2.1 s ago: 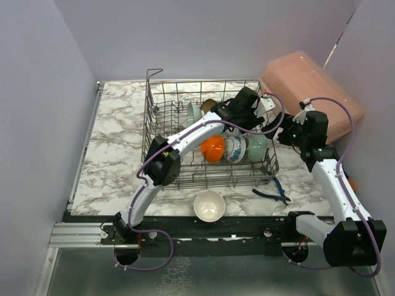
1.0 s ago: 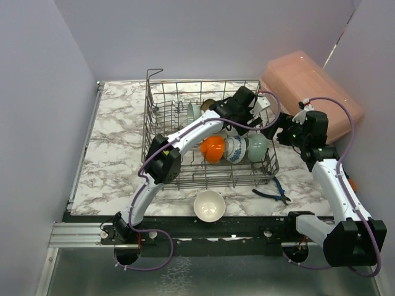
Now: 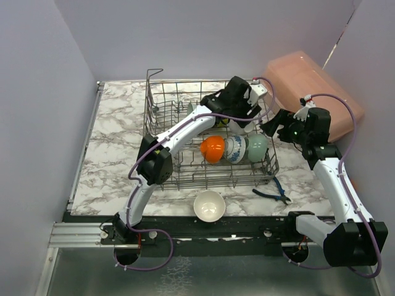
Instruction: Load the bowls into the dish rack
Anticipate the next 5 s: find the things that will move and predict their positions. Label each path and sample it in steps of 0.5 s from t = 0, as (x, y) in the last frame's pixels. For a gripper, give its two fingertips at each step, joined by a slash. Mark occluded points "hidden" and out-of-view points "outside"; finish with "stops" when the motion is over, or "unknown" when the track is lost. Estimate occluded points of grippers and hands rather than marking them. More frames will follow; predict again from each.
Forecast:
white bowl: (243, 122) (244, 113) hidden hidden hidden hidden hidden hidden hidden hidden hidden
robot's left gripper: (239, 110)/(249, 121) (239, 100)/(252, 108) (222, 94)/(239, 93) (227, 98)/(244, 97) (229, 102)/(246, 102) (231, 110)/(247, 110) (231, 115)/(247, 115) (234, 115)/(253, 116) (239, 116)/(254, 116) (242, 114)/(252, 116) (253, 113)/(253, 113)
robot's right gripper: (262, 126)/(277, 130) (261, 132)/(276, 137) (262, 140)/(267, 142) (259, 145)/(263, 147) (260, 137)/(272, 140) stops

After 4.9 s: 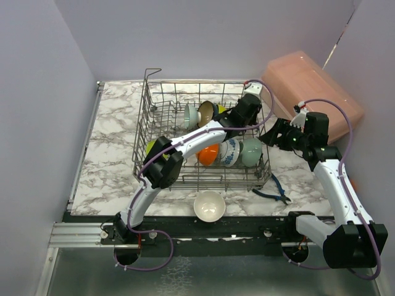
white bowl: hidden hidden (235, 120) (236, 119) (238, 117) (228, 116) (219, 116) (215, 121) (216, 122) (222, 120) (230, 112)
robot's left gripper: (252, 113)/(252, 113) (248, 112)/(259, 117) (247, 116)/(253, 122) (256, 120)/(256, 120) (256, 116)/(256, 116) (243, 109)/(243, 109) (227, 127)/(227, 127) (225, 135)/(225, 135) (226, 138)/(226, 138) (225, 123)/(237, 143) (203, 105)/(219, 114)
robot's right gripper: (260, 138)/(272, 141) (261, 138)/(273, 141) (262, 137)/(274, 140) (262, 137)/(274, 140) (262, 137)/(274, 140) (256, 129)/(270, 132) (243, 127)/(251, 128) (221, 130)/(227, 132) (219, 128)/(224, 130) (222, 123)/(230, 124) (228, 116)/(239, 112)

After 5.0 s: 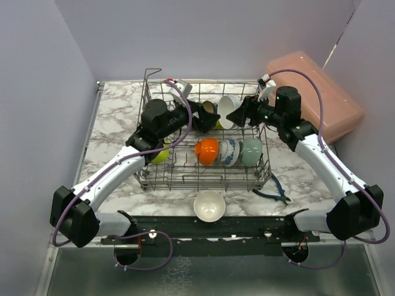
white bowl: (230, 112) (218, 97) (173, 107) (166, 115) (160, 116) (158, 119) (159, 123) (159, 124) (160, 126) stops
robot's left gripper: (204, 106)/(220, 115) (155, 84)/(170, 84) (133, 86)/(146, 80) (134, 91)/(147, 85) (135, 93)/(147, 88) (134, 93)/(147, 87) (134, 92)/(147, 87) (134, 92)/(147, 87) (134, 91)/(147, 85) (136, 85)/(150, 82) (190, 93)/(204, 102)
robot's right gripper: (228, 116)/(239, 112) (216, 105)/(227, 96) (179, 118)/(182, 100) (172, 124)/(170, 109) (167, 123)/(163, 111) (167, 124)/(161, 114) (167, 124)/(160, 113) (168, 123)/(160, 111) (174, 117)/(166, 103) (178, 109)/(177, 89) (205, 87)/(225, 68)

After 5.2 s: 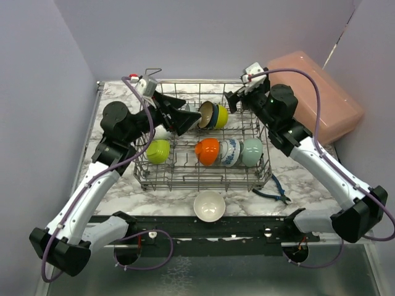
beige patterned bowl: (209, 206) (209, 206) (209, 206) (209, 206) (210, 206) (224, 197) (231, 157) (213, 120) (205, 115) (205, 120) (207, 117)
robot's left gripper: (187, 101)/(201, 113) (221, 159)/(226, 180) (227, 220)/(228, 238) (213, 214)/(215, 227) (212, 220)/(212, 221) (229, 227)/(229, 229) (242, 168)/(243, 170) (216, 124)/(217, 125) (214, 129)/(214, 130) (211, 132)/(212, 133) (210, 127)/(215, 135)
robot's right gripper: (223, 92)/(245, 77) (240, 98)/(259, 92) (242, 101)/(257, 99) (241, 103)/(256, 101) (241, 103)/(256, 101) (245, 96)/(260, 93) (253, 90)/(268, 86) (243, 96)/(252, 99) (212, 105)/(222, 109) (197, 119)/(211, 124) (198, 120)/(208, 123)

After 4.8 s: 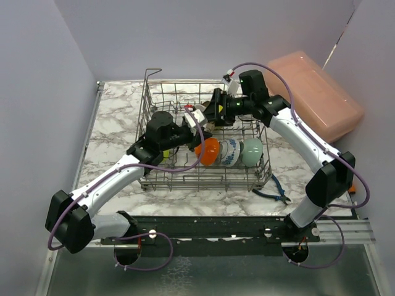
beige patterned bowl: (204, 119) (211, 113) (226, 111) (242, 104) (248, 105) (247, 108) (245, 112) stops
robot's left gripper: (211, 132)/(212, 133) (208, 114)/(221, 133) (189, 97)/(206, 110) (143, 93)/(163, 95) (130, 103)/(152, 103) (129, 106)/(151, 107) (130, 105)/(152, 106) (133, 105)/(154, 107) (137, 104)/(157, 108) (142, 101)/(162, 106) (145, 101)/(165, 105)
robot's right gripper: (198, 122)/(207, 125) (206, 112)/(217, 116) (220, 113)/(234, 114) (235, 99)/(252, 99) (240, 105)/(256, 103) (240, 109)/(255, 106) (238, 115)/(253, 111) (238, 115)/(252, 112) (237, 114)/(251, 113) stops

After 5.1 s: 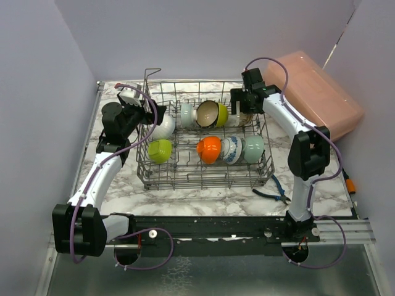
beige patterned bowl: (243, 114) (242, 113) (240, 113) (239, 113) (238, 113) (236, 114) (233, 115) stops
robot's left gripper: (145, 100)/(165, 106) (153, 97)/(173, 103) (173, 99)/(192, 108) (185, 104)/(203, 115) (185, 104)/(204, 115) (187, 105)/(205, 115) (187, 106)/(205, 115) (187, 107)/(205, 116) (187, 107)/(205, 116) (187, 107)/(205, 116) (205, 100)/(219, 107)
robot's right gripper: (235, 113)/(254, 112) (248, 94)/(271, 94) (241, 106)/(258, 105) (240, 115)/(255, 114) (238, 119)/(250, 117) (231, 117)/(245, 114) (223, 115)/(236, 112) (214, 116)/(225, 113) (213, 120)/(225, 117) (219, 109)/(233, 106) (232, 104)/(246, 105)

